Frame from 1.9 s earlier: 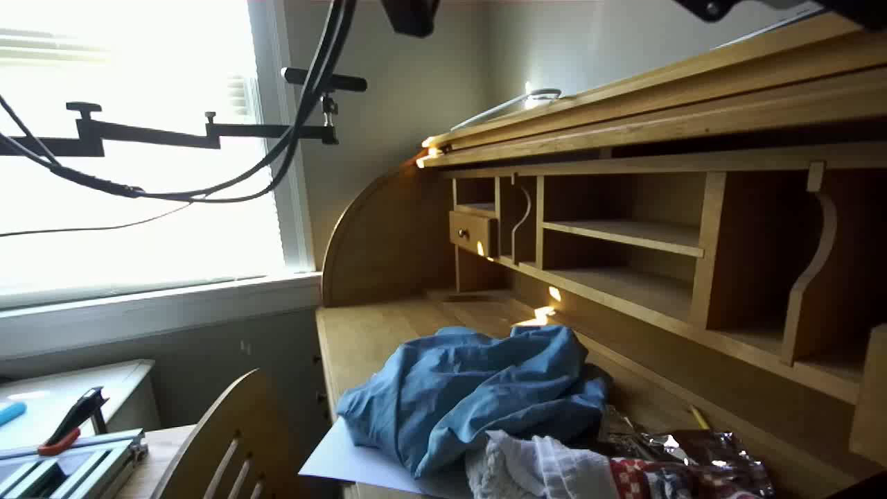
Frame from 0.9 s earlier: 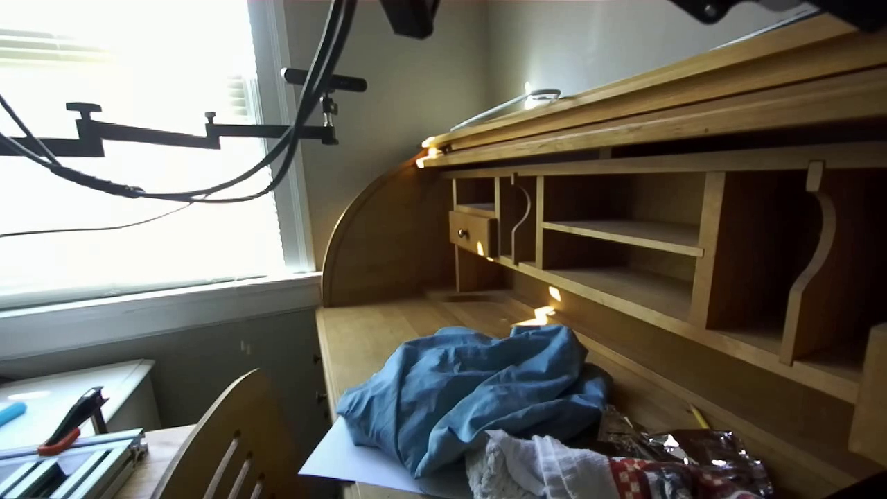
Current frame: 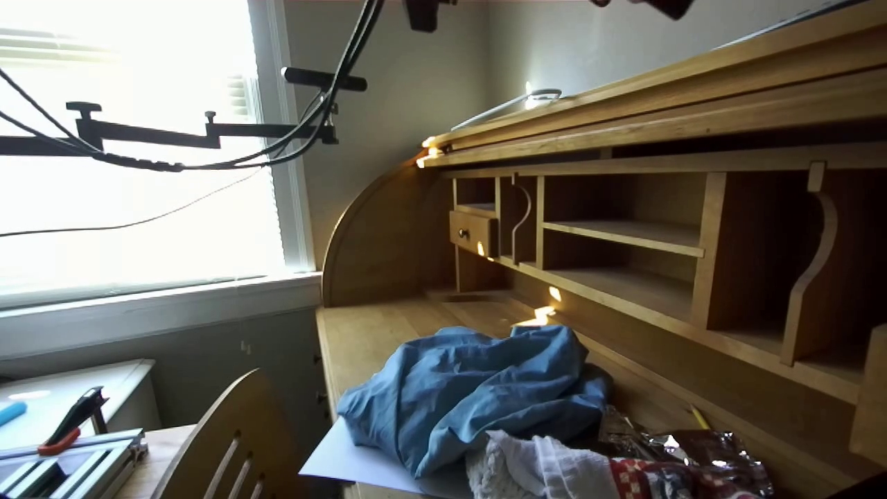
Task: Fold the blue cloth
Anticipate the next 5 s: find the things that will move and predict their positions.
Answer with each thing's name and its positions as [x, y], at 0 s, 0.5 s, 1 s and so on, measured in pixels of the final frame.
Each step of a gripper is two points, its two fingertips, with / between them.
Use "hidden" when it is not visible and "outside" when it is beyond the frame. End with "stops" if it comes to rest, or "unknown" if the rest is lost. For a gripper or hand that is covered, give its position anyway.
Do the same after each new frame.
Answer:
gripper: outside/[696, 2] [568, 108]/[519, 115] [447, 233]/[413, 217] [414, 319]/[383, 300] [488, 262]/[436, 254] [468, 222]/[413, 212] [456, 257]/[402, 248] [459, 286]/[409, 277] [462, 304]/[418, 292] [453, 341]/[409, 330] [452, 347]/[411, 336]

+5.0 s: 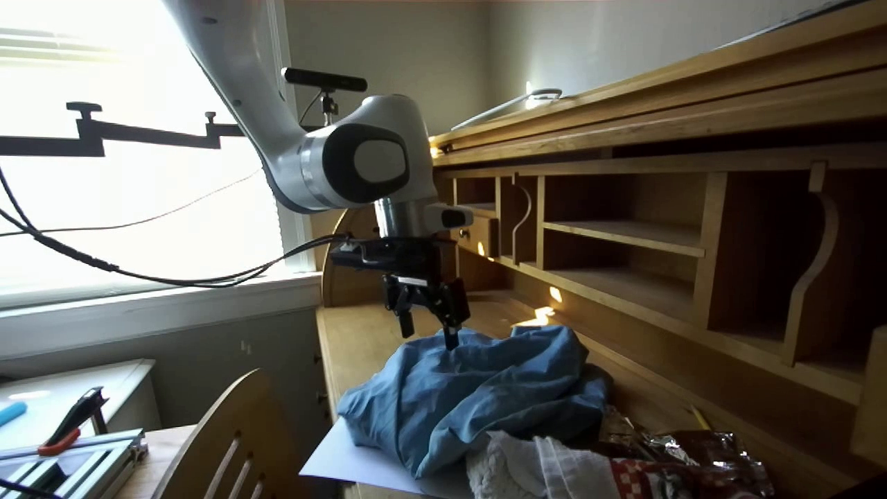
gripper: [452, 347]/[411, 336] [439, 375]/[399, 361] [437, 381]/[408, 372] [442, 352]/[435, 350] [449, 313]/[449, 313] [432, 320]/[409, 315] [437, 335]/[391, 326] [443, 343]/[397, 338] [433, 359]/[406, 355] [421, 369]/[418, 368] [422, 360]/[421, 360]

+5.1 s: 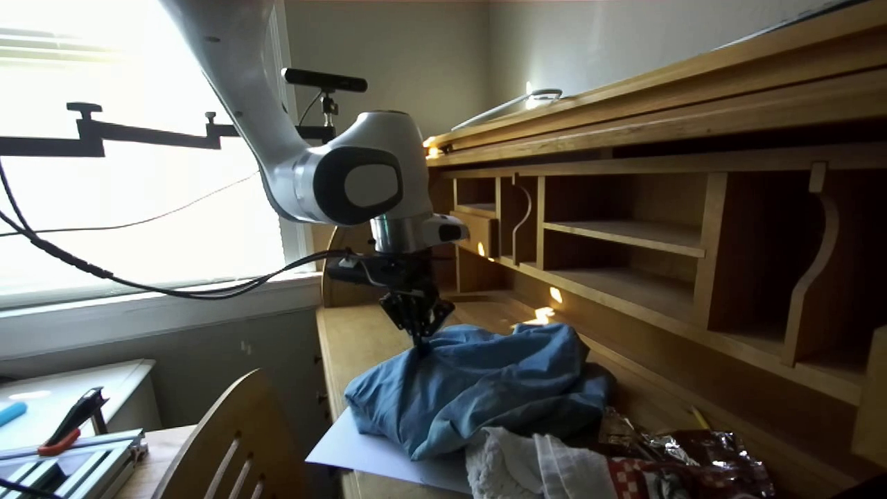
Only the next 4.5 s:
blue cloth: [478, 388] [478, 369] [485, 355] [477, 370] [484, 380] [489, 393] [490, 403] stops
gripper: [423, 354]/[422, 354] [441, 293]/[440, 293] [451, 252]/[450, 252] [416, 301]/[415, 300] [438, 360]/[437, 360] [469, 420]/[468, 419] [492, 423]/[491, 423] [468, 404]/[467, 404] [469, 414]/[464, 411] [525, 379]/[492, 368]

